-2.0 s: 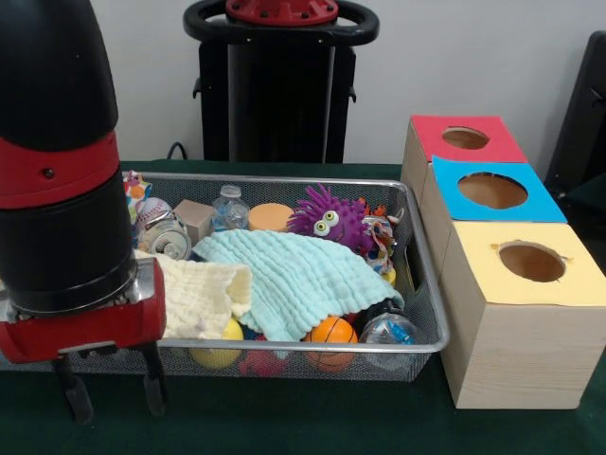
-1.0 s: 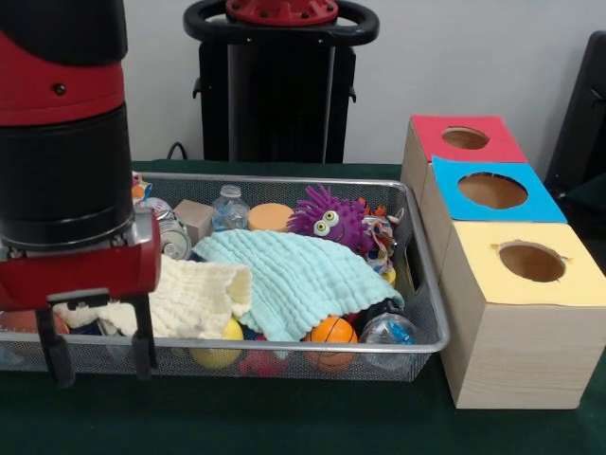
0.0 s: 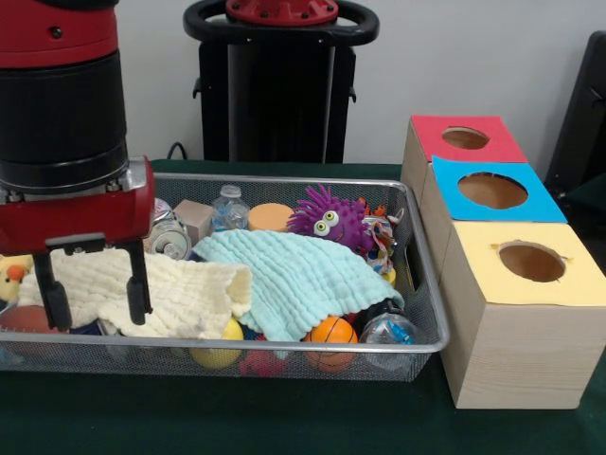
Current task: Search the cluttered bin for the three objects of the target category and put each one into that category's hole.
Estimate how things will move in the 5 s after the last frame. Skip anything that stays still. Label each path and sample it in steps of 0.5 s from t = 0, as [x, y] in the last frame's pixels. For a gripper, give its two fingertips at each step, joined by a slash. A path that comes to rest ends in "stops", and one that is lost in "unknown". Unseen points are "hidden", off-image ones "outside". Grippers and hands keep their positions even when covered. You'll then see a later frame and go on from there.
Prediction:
gripper: [124, 320]/[64, 331] [124, 320]/[64, 331] [146, 316]/[89, 328] [184, 314]/[133, 328] [200, 311]/[153, 326] [183, 272]/[138, 285] [195, 255]/[151, 267] [216, 251]/[174, 264] [216, 252]/[174, 265] [219, 266]/[178, 279] [231, 286]/[191, 300]

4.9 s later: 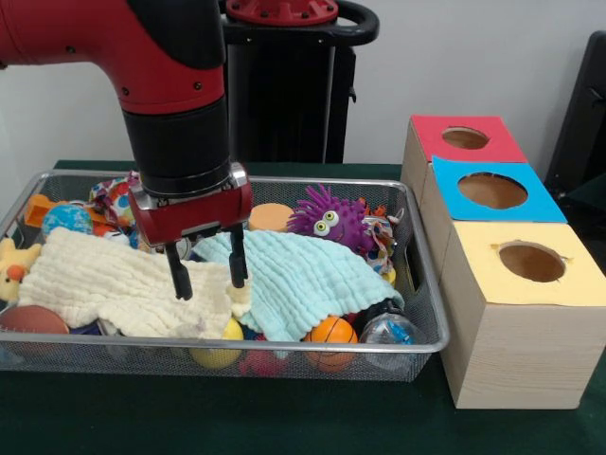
gripper: [229, 283]/[189, 297] [235, 293]/[196, 307] [238, 301]/[199, 315] [243, 309]/[205, 323] [229, 323]/[229, 323] [228, 323]/[228, 323] [240, 314]/[240, 314] [272, 301]/[272, 301] [297, 293]/[297, 293] [296, 288]/[296, 288] [288, 279]/[288, 279]

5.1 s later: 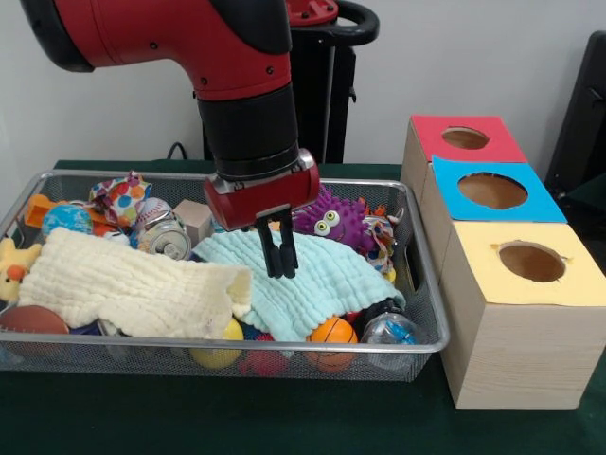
gripper: [281, 274]/[281, 274] [288, 263]/[251, 277] [279, 259]/[241, 273] [260, 264]/[221, 277] [218, 271]/[176, 281] [200, 280]/[157, 289] [205, 285]/[164, 295] [217, 293]/[178, 303] [224, 297]/[186, 308] stops

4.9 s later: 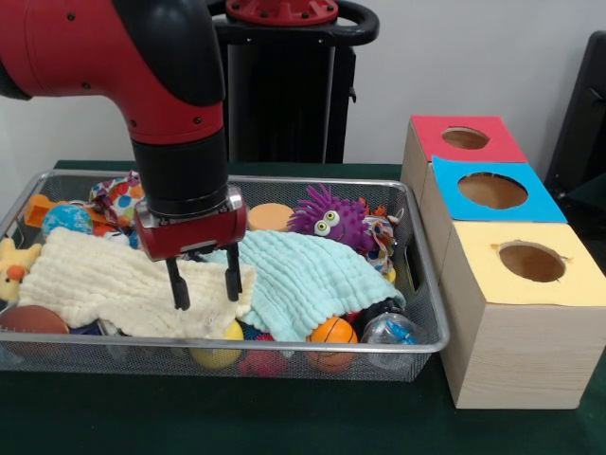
cream cloth: [139, 287] [140, 287] [140, 288] [142, 288] [143, 288] [146, 288] [146, 288] [157, 289] [199, 296] [210, 296] [211, 296]
light blue cloth: [299, 279] [299, 279] [299, 279] [300, 280] [300, 280] [300, 280] [300, 280] [302, 280] [315, 281] [319, 279] [321, 275]
crushed silver can: hidden [165, 238] [165, 238] [165, 238] [165, 238] [166, 238] [166, 238] [170, 239] [178, 240] [183, 241] [185, 241]
gripper: [225, 297]/[188, 308] [236, 293]/[199, 304] [254, 290]/[219, 303] [269, 289]/[235, 302] [270, 289]/[236, 302] [253, 295]/[253, 295] [254, 295]/[254, 295] [274, 296]/[274, 296] [314, 302]/[314, 302] [336, 299]/[320, 305] [348, 293]/[315, 305]

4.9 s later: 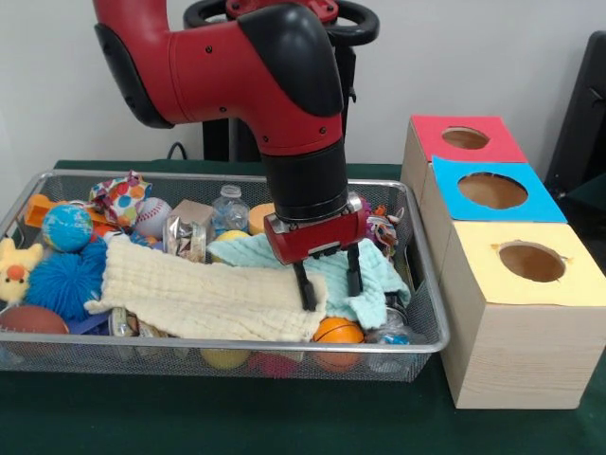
gripper: [348, 295]/[315, 307] [353, 275]/[320, 287] [354, 242]/[319, 253] [338, 232]/[302, 242] [308, 232]/[271, 241] [280, 233]/[241, 242] [252, 243]/[212, 252] [225, 254]/[183, 263] [203, 262]/[159, 269] [183, 257]/[139, 262] [165, 245]/[122, 248]

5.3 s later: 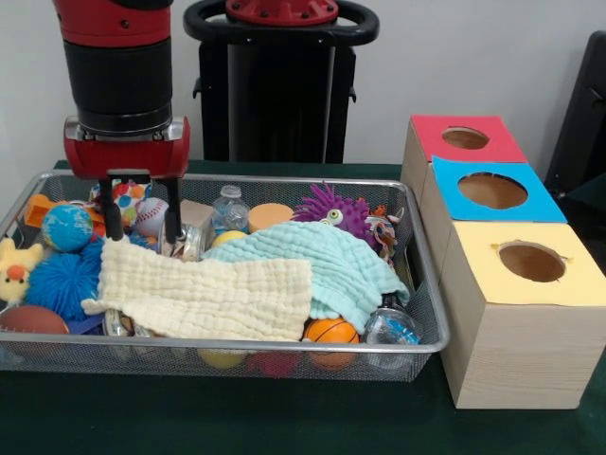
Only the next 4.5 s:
gripper: [160, 237]/[116, 239] [158, 230]/[115, 230] [135, 239]/[90, 239] [79, 254]/[31, 251] [42, 271]/outside [41, 274]/outside [44, 283]/outside [69, 280]/[21, 284] [115, 283]/[70, 295] [145, 322]/[100, 344]

